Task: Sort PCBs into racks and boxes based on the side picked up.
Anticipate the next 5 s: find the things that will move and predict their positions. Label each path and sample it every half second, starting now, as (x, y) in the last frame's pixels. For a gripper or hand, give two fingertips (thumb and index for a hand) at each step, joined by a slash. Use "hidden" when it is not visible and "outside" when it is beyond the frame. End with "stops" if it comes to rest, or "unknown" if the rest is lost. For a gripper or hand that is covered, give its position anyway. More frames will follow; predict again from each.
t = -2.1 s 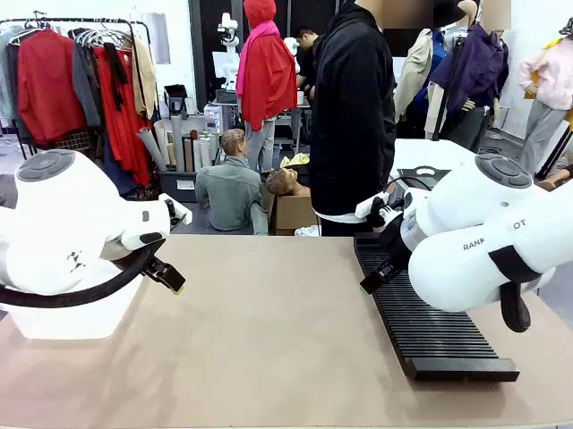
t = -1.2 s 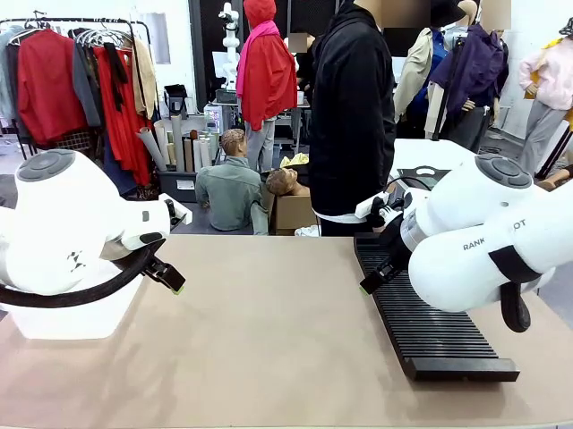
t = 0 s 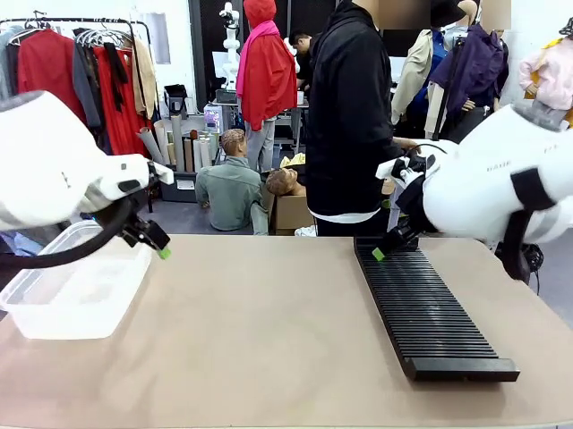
black tray: hidden (447, 185) (440, 163) (419, 161) (400, 168) (342, 185) (291, 198) (280, 207) (281, 213) (281, 217) (281, 220)
green circuit board: hidden hidden hidden hidden (389, 173) (312, 188) (262, 200) (254, 207) (261, 203) (273, 186) (280, 178)
green circuit board: hidden hidden hidden hidden (406, 166) (352, 182) (311, 196) (303, 205) (304, 210) stops
hand on the left: outside (475, 197)/(477, 205) (465, 164)/(466, 173) (423, 167)/(419, 176) (364, 173)/(357, 181) (274, 181)/(269, 189) (224, 187)/(202, 190) (260, 196)/(235, 200) (265, 194)/(256, 194) (273, 175)/(282, 173) (280, 164)/(292, 159)
hand on the right: (415, 144)/(418, 148) outside (417, 139)/(415, 145) (417, 142)/(415, 148) (424, 151)/(423, 158) (390, 171)/(392, 182) (355, 189)/(349, 199) (347, 199)/(341, 211) (347, 205)/(342, 217) stops
robot's left gripper: (168, 259)/(139, 246) (149, 213)/(122, 212) (112, 188)/(88, 197) (81, 170)/(65, 190) (64, 158)/(56, 180) (47, 164)/(41, 186) stops
robot's right gripper: (404, 240)/(377, 255) (414, 217)/(391, 224) (443, 205)/(424, 203) (477, 193)/(462, 179) (495, 191)/(486, 169) (505, 183)/(501, 156) (508, 178)/(505, 150) stops

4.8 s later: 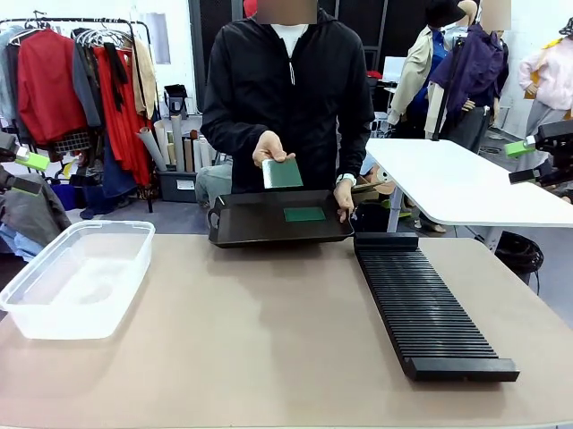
green circuit board: (282, 173) (276, 186) (273, 185) (274, 197) (271, 201) (271, 202) (272, 201) (272, 204) (269, 207) (267, 210) (265, 213)
hand on the left: (281, 160)/(294, 156) (278, 171)/(289, 164) (275, 170)/(286, 164) (276, 181)/(287, 173) (273, 185)/(286, 177) (272, 186)/(286, 178) (273, 185)/(286, 178) (274, 189)/(286, 180) (271, 191)/(284, 182) (269, 193)/(282, 184) (268, 195)/(281, 186)
robot's left gripper: (45, 166)/(39, 188) (50, 168)/(45, 190) (86, 181)/(87, 207) (118, 200)/(120, 227) (140, 194)/(143, 223) (167, 195)/(174, 224) (192, 200)/(198, 226) (226, 206)/(231, 231) (251, 203)/(253, 228) (266, 197)/(266, 220) (269, 198)/(268, 218)

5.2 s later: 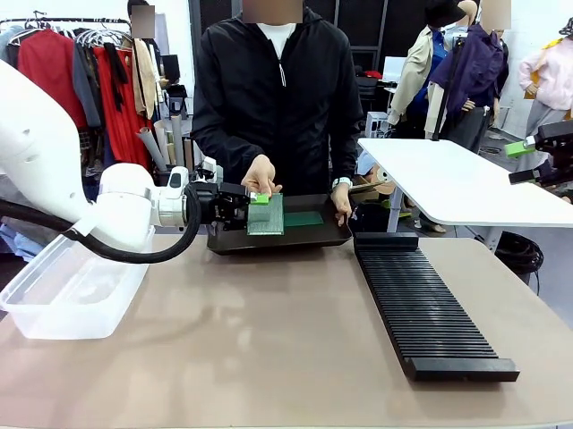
black tray: (278, 224) (278, 224) (278, 224) (279, 223) (279, 223) (280, 225) (281, 227) (283, 221) (284, 215) (286, 212) (282, 211)
green circuit board: (265, 214) (266, 210) (267, 209) (266, 209) (266, 209) (250, 199) (234, 190) (191, 181) (141, 195) (105, 219) (93, 225)
green circuit board: (302, 218) (302, 218) (302, 218) (303, 218) (303, 218) (303, 221) (304, 224) (306, 217) (309, 213) stops
hand on the left: (267, 196)/(280, 187) (268, 193)/(281, 184) (268, 193)/(281, 183) (268, 193)/(281, 184) (261, 181)/(269, 189) (237, 200)/(244, 208) (214, 218)/(218, 228) (211, 215)/(214, 225) (215, 207)/(218, 218) (219, 201)/(222, 213) (214, 202)/(217, 213)
robot's left gripper: (271, 201)/(270, 216) (272, 208)/(272, 211) (272, 209)/(272, 210) (272, 210)/(272, 210) (272, 210)/(272, 210) (272, 209)/(271, 210) (248, 191)/(248, 192) (199, 177)/(199, 178) (139, 192)/(139, 193) (106, 224)/(105, 224) (96, 226)/(95, 226)

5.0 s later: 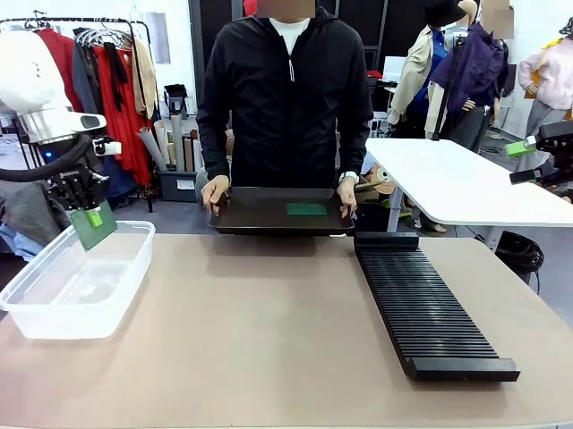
green circuit board: (93, 225) (97, 240) (98, 256) (98, 268) (99, 277) (99, 281) (98, 287) (98, 292) stops
hand on the right: (347, 205)/(343, 216) (346, 206)/(342, 217) (346, 207)/(342, 219) (345, 207)/(341, 219) (343, 207)/(340, 219) (343, 207)/(339, 219) (338, 201)/(346, 215) (315, 197)/(343, 212) (286, 203)/(327, 214) (292, 206)/(326, 211) (304, 203)/(320, 204)
robot's left gripper: (96, 226)/(95, 226) (98, 240)/(97, 241) (103, 256)/(102, 257) (102, 270)/(101, 270) (102, 280)/(101, 281) (105, 281)/(99, 284) (105, 274)/(83, 283) (104, 255)/(69, 264) (105, 249)/(69, 256) (105, 251)/(69, 258) (109, 245)/(73, 254)

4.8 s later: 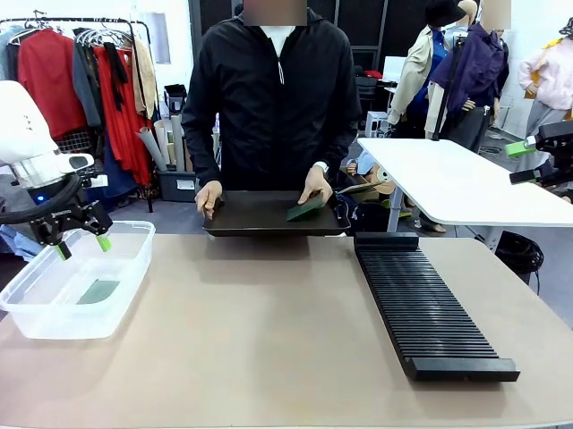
green circuit board: (305, 208) (307, 212) (311, 214) (303, 201) (296, 198) (289, 198) (284, 198) (281, 197) (282, 197) (286, 197) (289, 197)
hand on the right: (300, 202)/(322, 204) (309, 204)/(317, 204) (311, 205)/(318, 203) (302, 191)/(311, 189) (295, 188)/(304, 185) (287, 186)/(297, 184) (282, 186)/(293, 183) (279, 187)/(289, 184) (280, 186)/(291, 183) (284, 187)/(295, 184) (288, 186)/(299, 183)
robot's left gripper: (105, 251)/(69, 258) (115, 216)/(86, 233) (116, 178)/(108, 206) (118, 164)/(119, 195) stops
robot's right gripper: (508, 180)/(505, 152) (508, 180)/(505, 152) (508, 180)/(505, 152) (508, 180)/(505, 152) (508, 180)/(505, 152) (508, 180)/(505, 152) (508, 180)/(505, 152) (508, 180)/(505, 152) (501, 187)/(500, 159) (468, 195)/(475, 165) (430, 204)/(437, 175)

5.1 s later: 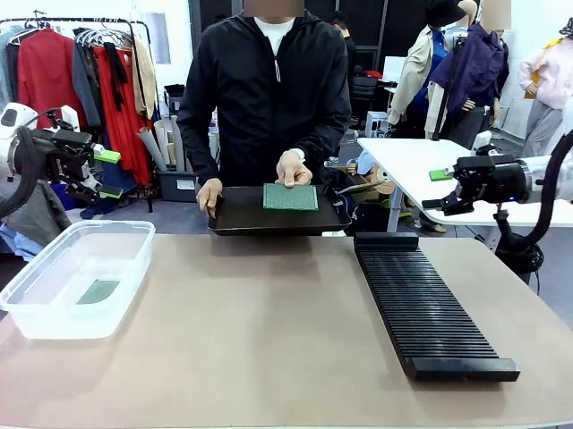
green circuit board: (290, 197) (292, 199) (293, 200) (295, 202) (295, 204) stops
robot's right gripper: (425, 205)/(432, 176) (403, 212)/(411, 183) (383, 213)/(391, 185) (365, 214)/(371, 186) (349, 216)/(355, 189) (335, 212)/(339, 185) (322, 213)/(326, 187) (311, 212)/(314, 187) (307, 213)/(309, 189) (305, 208)/(307, 188) (302, 205)/(303, 193)

